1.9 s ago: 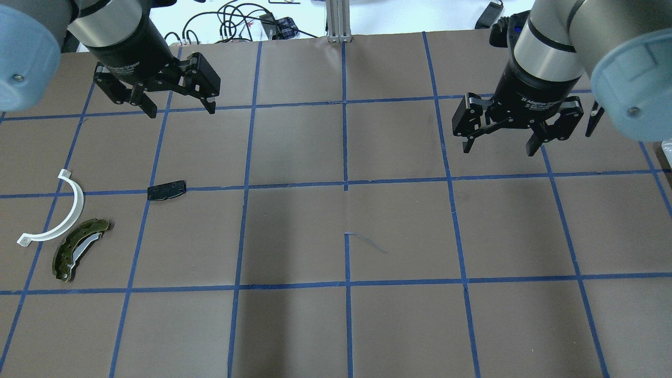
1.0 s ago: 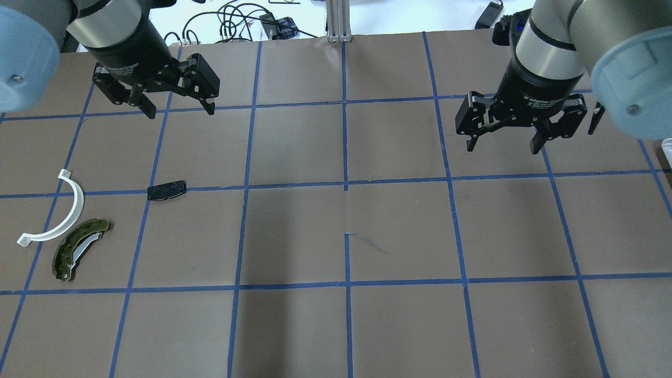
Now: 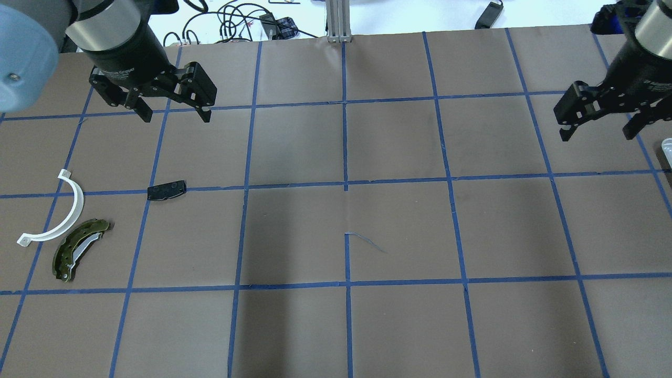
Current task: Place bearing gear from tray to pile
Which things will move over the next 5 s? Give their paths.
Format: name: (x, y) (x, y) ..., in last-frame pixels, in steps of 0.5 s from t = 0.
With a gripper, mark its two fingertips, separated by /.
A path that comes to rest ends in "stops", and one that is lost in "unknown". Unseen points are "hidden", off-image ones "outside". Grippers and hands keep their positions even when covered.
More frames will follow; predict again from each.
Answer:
robot's right gripper: (564, 136)/(624, 135) (643, 141)/outside outside outside outside outside outside outside outside outside outside

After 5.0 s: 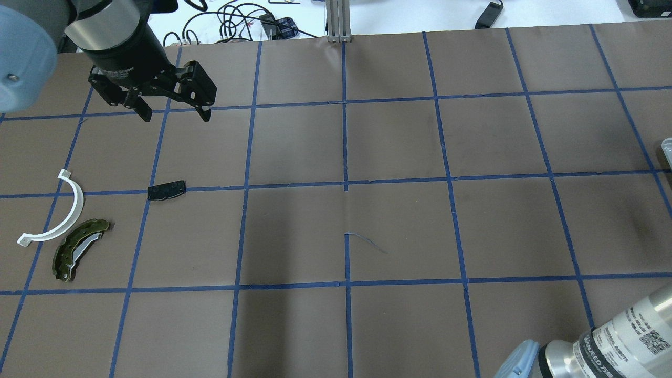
small black bearing gear: hidden hidden (626, 113) (525, 127) (423, 140) (369, 163) (348, 192) (329, 218) stops
robot's left gripper: (153, 117)/(207, 117) (153, 117)/(207, 117) (153, 117)/(207, 117) (153, 116)/(207, 116) (153, 116)/(207, 115) (153, 115)/(206, 115) (153, 117)/(207, 116) (154, 119)/(207, 118) (188, 145)/(240, 144) (266, 183)/(310, 179) (296, 210)/(335, 208)
robot's right gripper: outside outside (631, 110)/(641, 107) (513, 100)/(523, 100) (406, 123)/(416, 124) (353, 171)/(363, 172) (331, 202)/(340, 203) (323, 208)/(340, 210) (337, 172)/(377, 176) (415, 144)/(456, 144) (484, 134)/(526, 131)

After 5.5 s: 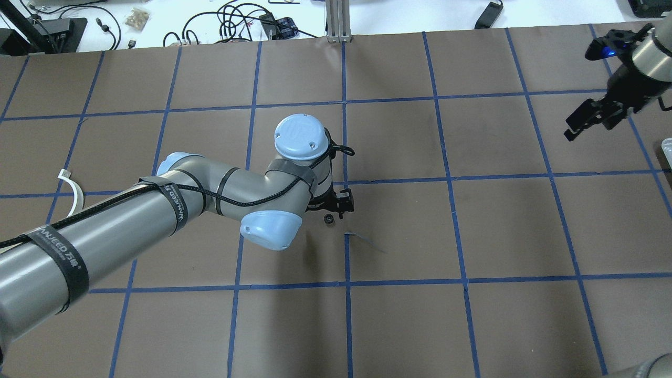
small black bearing gear: (329, 218) (329, 218) (328, 218) (327, 216) (306, 211) (233, 212) (165, 224) (143, 232) (146, 236) stops
robot's left gripper: (302, 217)/(340, 215) (307, 221)/(343, 219) (313, 220)/(343, 218) (323, 217)/(333, 217) (307, 211)/(317, 210) (232, 211)/(242, 210) (154, 225)/(164, 225) (138, 232)/(148, 232) (138, 234)/(153, 235) (121, 218)/(158, 220) (102, 164)/(145, 166)
robot's right gripper: (570, 136)/(607, 126) (655, 159)/outside outside outside outside outside outside outside outside outside outside

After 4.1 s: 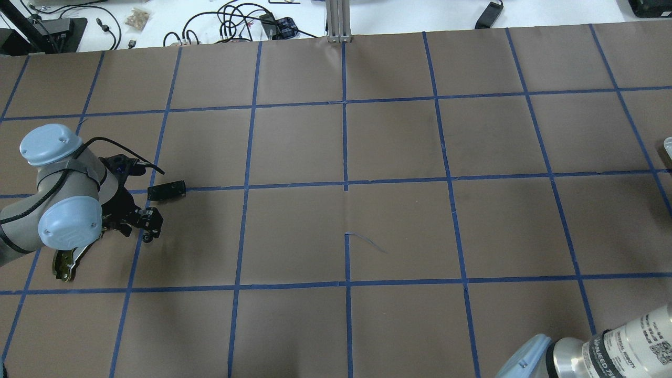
small black bearing gear: hidden hidden hidden (602, 159) (540, 159) (456, 162) (379, 179) (344, 193) (328, 201) stops
robot's left gripper: (132, 233)/(157, 234) (118, 208)/(156, 209) (99, 150)/(145, 153) (118, 134)/(172, 139) (156, 138)/(209, 132) (162, 145)/(215, 140) (162, 148)/(214, 144) (156, 141)/(209, 136) (156, 138)/(210, 133) (177, 151)/(228, 147) (259, 172)/(303, 166)
robot's right gripper: outside outside outside (633, 167)/(642, 165) (534, 161)/(543, 161) (450, 163)/(459, 164) (372, 178)/(381, 180) (335, 202)/(344, 204) (319, 205)/(334, 209) (334, 173)/(371, 182) (410, 140)/(452, 146)

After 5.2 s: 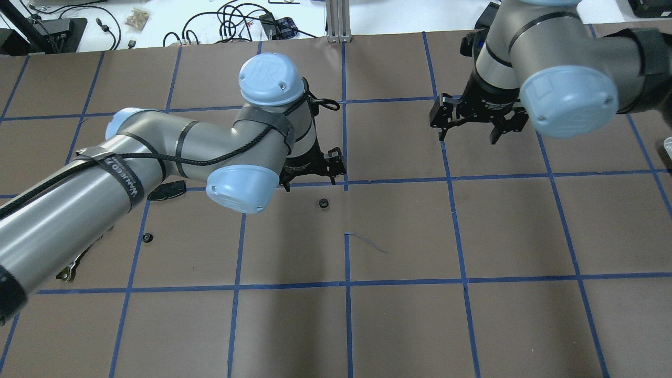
small black bearing gear: (323, 203) (323, 203) (323, 203) (322, 201) (320, 200) (316, 199) (254, 203) (194, 211) (138, 226) (126, 235) (129, 241)
robot's left gripper: (288, 187)/(330, 180) (305, 204)/(344, 199) (310, 205)/(347, 201) (311, 203)/(346, 201) (316, 203)/(334, 201) (312, 198)/(321, 198) (263, 198)/(273, 198) (177, 211)/(187, 211) (122, 226)/(132, 226) (125, 236)/(135, 236) (117, 234)/(141, 235)
robot's right gripper: (441, 137)/(488, 140) (479, 138)/(535, 139) (481, 139)/(538, 139) (481, 144)/(538, 144) (480, 146)/(537, 147) stops

